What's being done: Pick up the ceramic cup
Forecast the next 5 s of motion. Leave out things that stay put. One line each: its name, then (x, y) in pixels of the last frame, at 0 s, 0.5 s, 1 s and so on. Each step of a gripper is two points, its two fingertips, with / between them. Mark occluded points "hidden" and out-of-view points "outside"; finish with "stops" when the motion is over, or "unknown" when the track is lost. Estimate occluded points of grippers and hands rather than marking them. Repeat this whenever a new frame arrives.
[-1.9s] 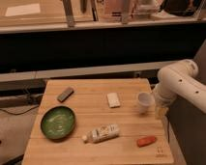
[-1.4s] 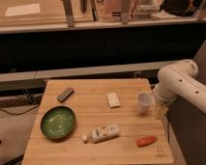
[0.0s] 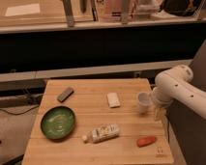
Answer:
robot's right gripper: (157, 120)/(150, 97) (156, 121)/(147, 99) (155, 121)/(146, 99) (155, 120)/(146, 99) (155, 120)/(145, 99) (155, 119)/(144, 99) (154, 119)/(143, 98) (154, 118)/(143, 98) (154, 117)/(142, 98) (153, 116)/(141, 97) (153, 116)/(140, 97)

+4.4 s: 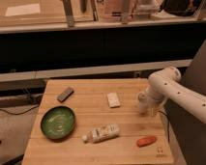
white ceramic cup: (145, 102) (145, 102) (144, 102) (143, 101) (141, 101) (140, 101) (140, 101) (139, 100) (138, 100) (136, 100) (135, 99)
robot's right gripper: (153, 116)/(141, 97) (153, 116)/(140, 97) (152, 115)/(139, 97) (152, 115)/(138, 97) (151, 114)/(137, 97) (150, 114)/(136, 97) (149, 114)/(135, 97) (149, 114)/(134, 97) (147, 112)/(134, 98) (142, 108)/(137, 102) (139, 103)/(138, 102)

